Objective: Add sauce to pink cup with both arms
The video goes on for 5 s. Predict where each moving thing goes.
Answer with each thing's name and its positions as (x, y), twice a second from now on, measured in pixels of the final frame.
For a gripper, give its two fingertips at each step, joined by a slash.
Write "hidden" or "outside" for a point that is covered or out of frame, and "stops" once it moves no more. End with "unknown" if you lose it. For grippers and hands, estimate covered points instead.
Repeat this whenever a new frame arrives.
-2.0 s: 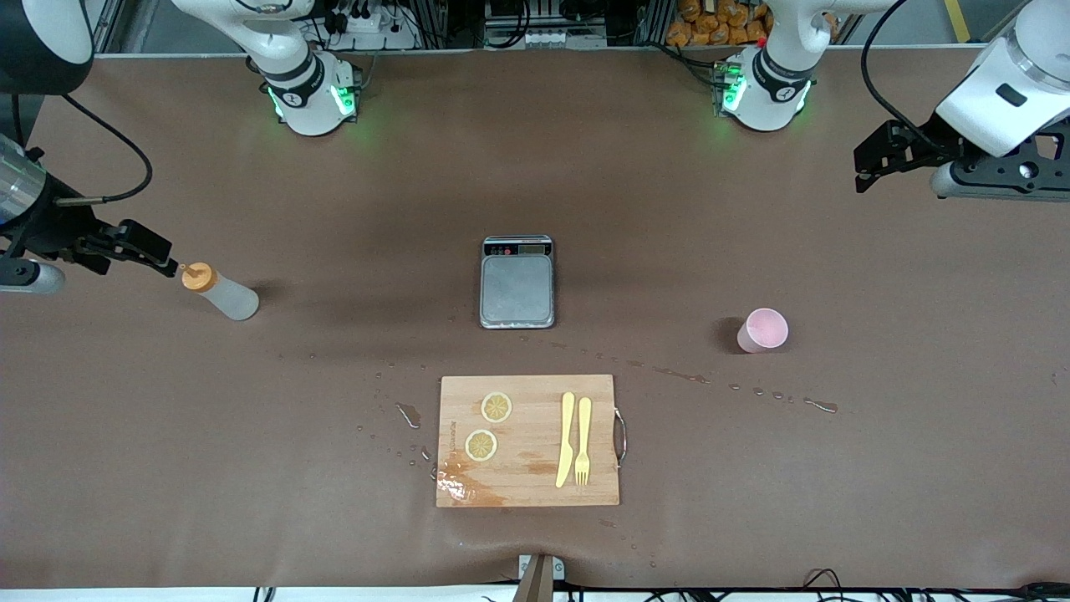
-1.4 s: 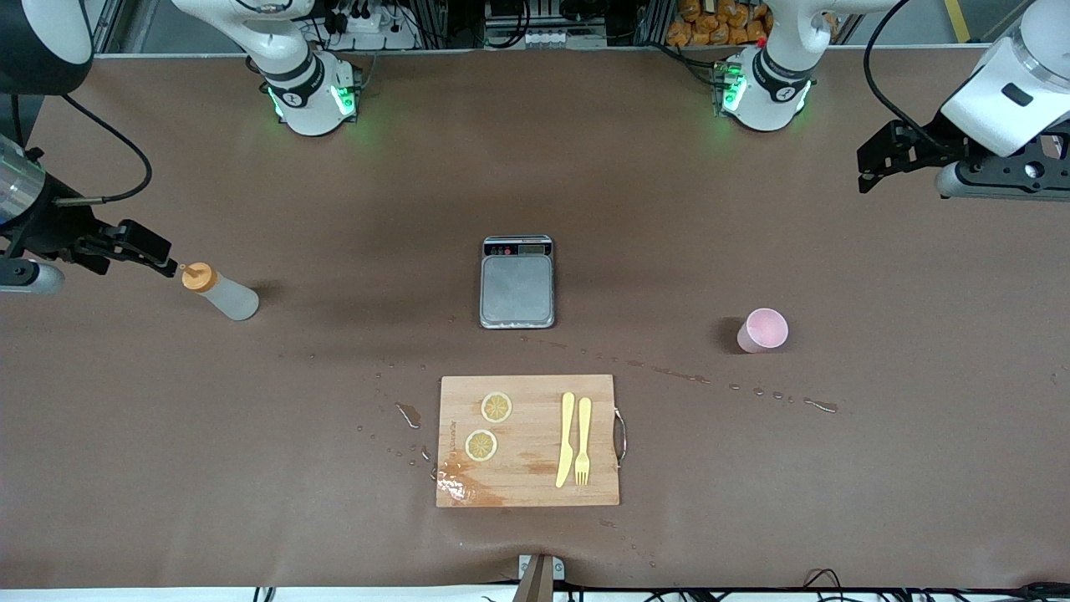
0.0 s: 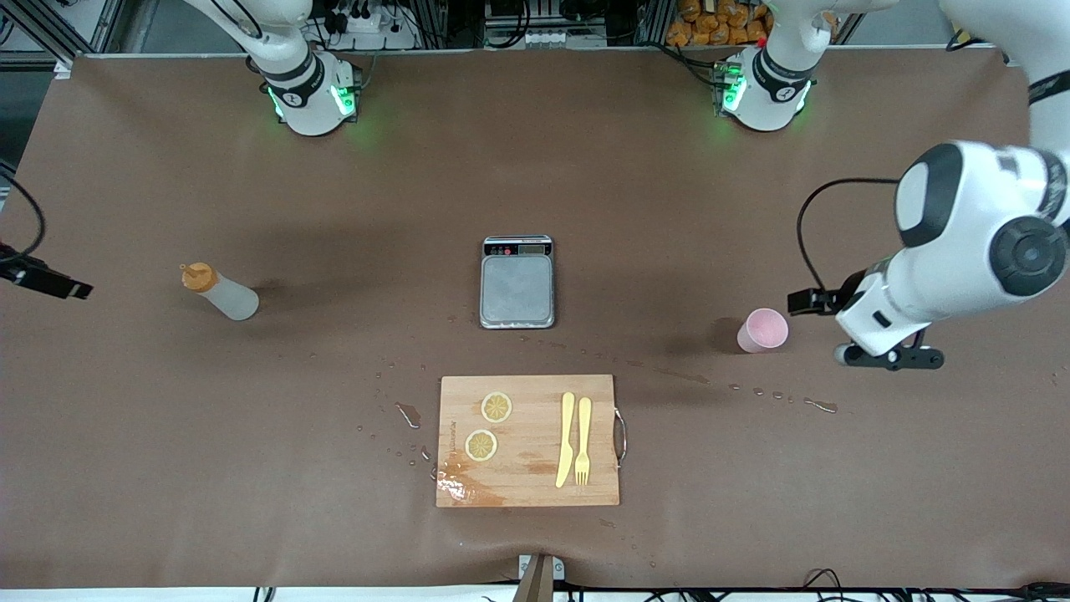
pink cup: (762, 331) (762, 331) (762, 331) (762, 331) (767, 337) (780, 348) (770, 352) (721, 343) (639, 320) (567, 303) (525, 292)
robot's left gripper: (795, 309)/(849, 311) (776, 340)/(823, 343) (768, 333)/(813, 337) (767, 332)/(790, 334) (781, 339)/(783, 339) (798, 352)/(800, 352) (795, 355)/(797, 355) (738, 345)/(740, 345) (653, 318)/(655, 318) (578, 300)/(579, 299) (539, 288)/(541, 288)
robot's right gripper: (43, 269)/(89, 292) (53, 253)/(73, 294) (94, 261)/(90, 307) (138, 273)/(129, 317) (172, 277)/(163, 320) (196, 273)/(190, 316) (212, 277)/(207, 319) (225, 279)/(221, 321) (231, 283)/(229, 312) (231, 290)/(229, 309) (222, 301)/(220, 321)

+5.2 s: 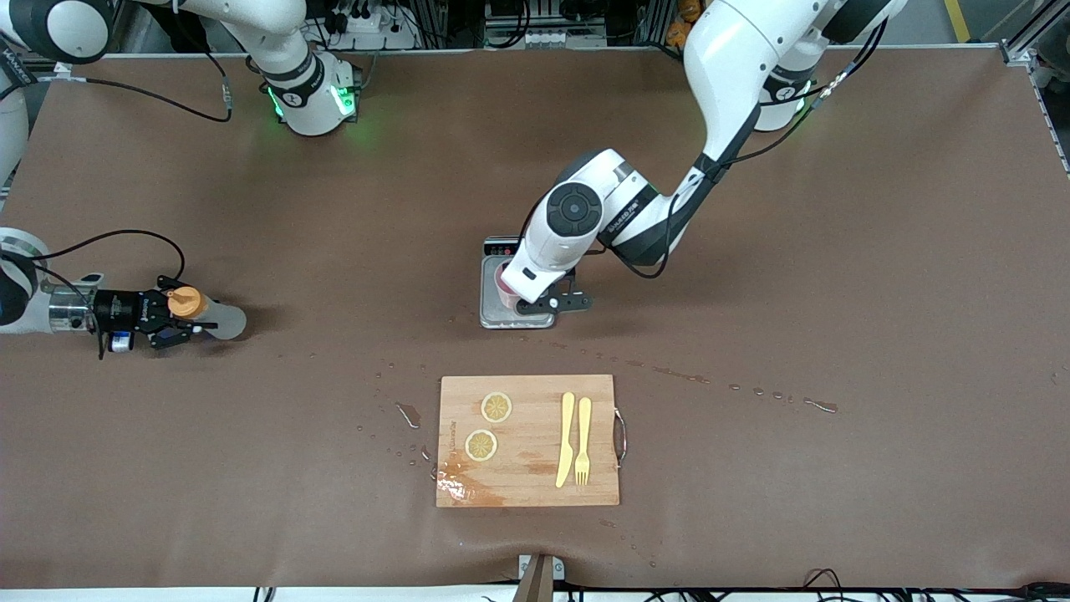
sauce bottle with orange cap: (209, 313) (206, 319) (209, 319) (212, 319) (240, 319) (283, 314) (333, 299) (379, 289) (391, 286) (403, 283) (414, 281)
robot's left gripper: (529, 280)/(531, 280) (516, 279)/(532, 278) (499, 286)/(546, 283) (575, 306)/(627, 298) (719, 311)/(776, 304) (805, 276)/(870, 276) (874, 223)/(945, 226) (884, 197)/(957, 200) (884, 194)/(957, 198) (887, 190)/(961, 194) (892, 189)/(967, 193)
robot's right gripper: (218, 305)/(217, 324) (214, 309)/(213, 329) (215, 307)/(215, 329) (220, 307)/(221, 330) (241, 308)/(242, 332) (281, 300)/(282, 324) (340, 286)/(339, 310) (371, 275)/(369, 298) (393, 270)/(390, 292) (409, 271)/(407, 291) (405, 269)/(402, 289)

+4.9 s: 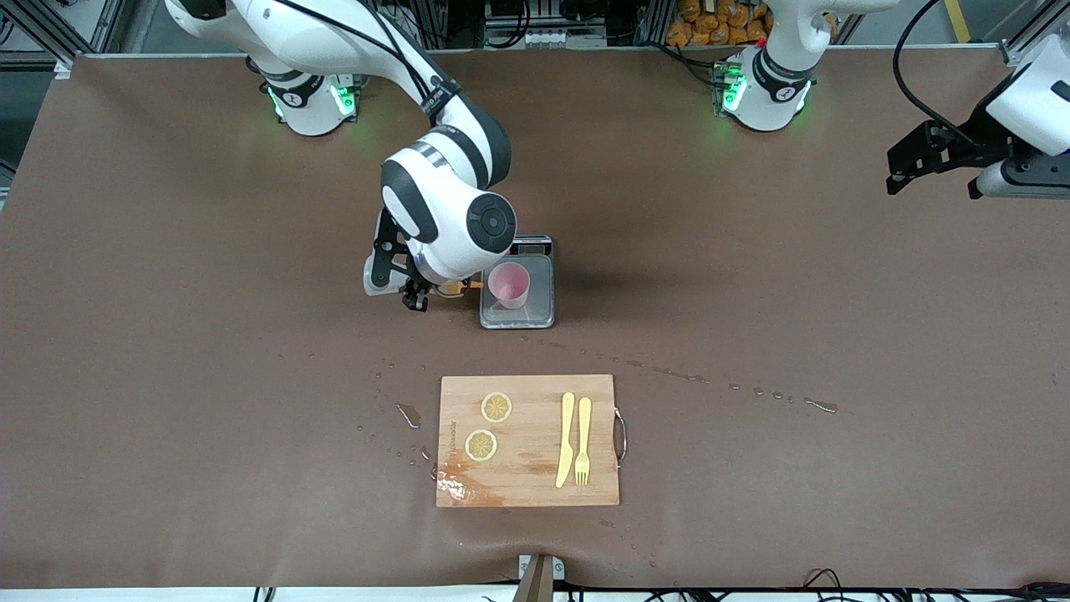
sauce bottle with orange cap: (413, 281) (417, 281) (421, 281) (412, 289) (387, 302) (333, 312) (264, 317) (219, 311) stops
robot's right gripper: (406, 270)/(403, 290) (414, 267)/(412, 286) (414, 267)/(412, 286) (404, 279)/(402, 299) (387, 289)/(384, 310) (326, 303)/(326, 325) (270, 306)/(272, 327) (223, 300)/(226, 320) (225, 300)/(227, 317) (232, 299)/(233, 316) (217, 297)/(217, 333)

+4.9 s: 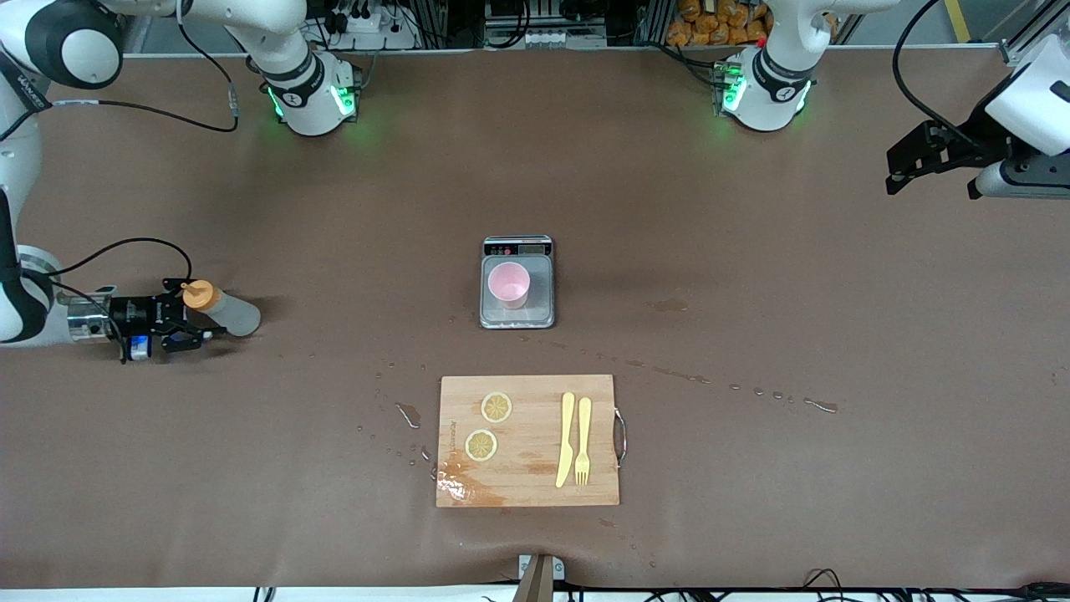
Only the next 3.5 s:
robot's left gripper: (891, 189)/(966, 193) (891, 189)/(966, 193) (891, 189)/(965, 193) (891, 189)/(965, 193) (891, 189)/(965, 193) (886, 189)/(961, 193) (872, 186)/(944, 192) (872, 185)/(944, 192)
robot's right gripper: (225, 296)/(225, 328) (169, 293)/(170, 335) (123, 292)/(133, 333) (116, 280)/(142, 318) (138, 261)/(183, 292) (99, 236)/(152, 260) (59, 238)/(119, 253) (56, 245)/(119, 254)

